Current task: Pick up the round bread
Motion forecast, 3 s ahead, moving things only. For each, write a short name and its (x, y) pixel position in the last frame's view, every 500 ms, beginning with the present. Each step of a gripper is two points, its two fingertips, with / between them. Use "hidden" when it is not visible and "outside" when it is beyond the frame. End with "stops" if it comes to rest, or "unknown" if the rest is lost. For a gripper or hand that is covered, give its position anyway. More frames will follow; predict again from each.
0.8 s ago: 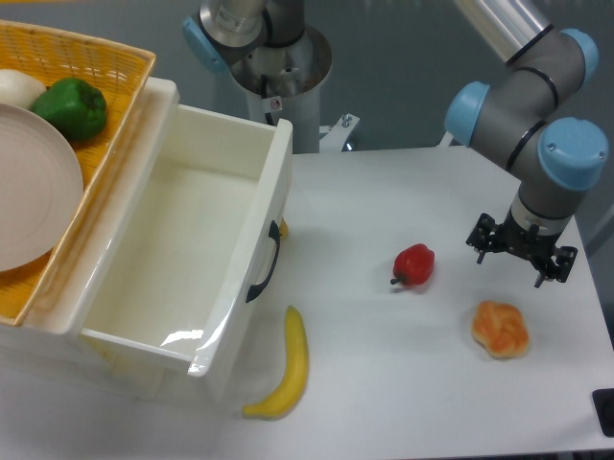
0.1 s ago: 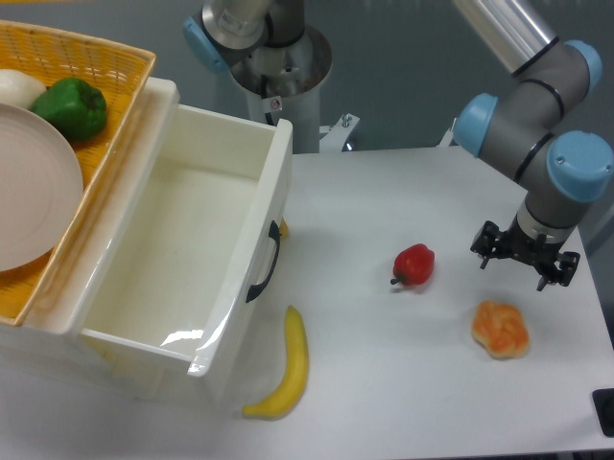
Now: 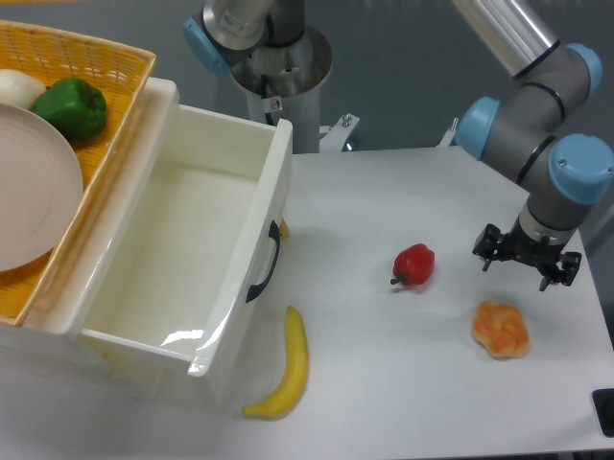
round bread roll: (500, 330) (500, 330) (500, 330) (500, 330) (501, 334) (504, 335) (515, 306)
gripper: (539, 284)/(487, 266) (556, 283)/(502, 270) (543, 306)/(491, 292) (536, 319)/(485, 304) (521, 329)/(489, 321) (508, 323)/(508, 323) (519, 292)/(519, 292)

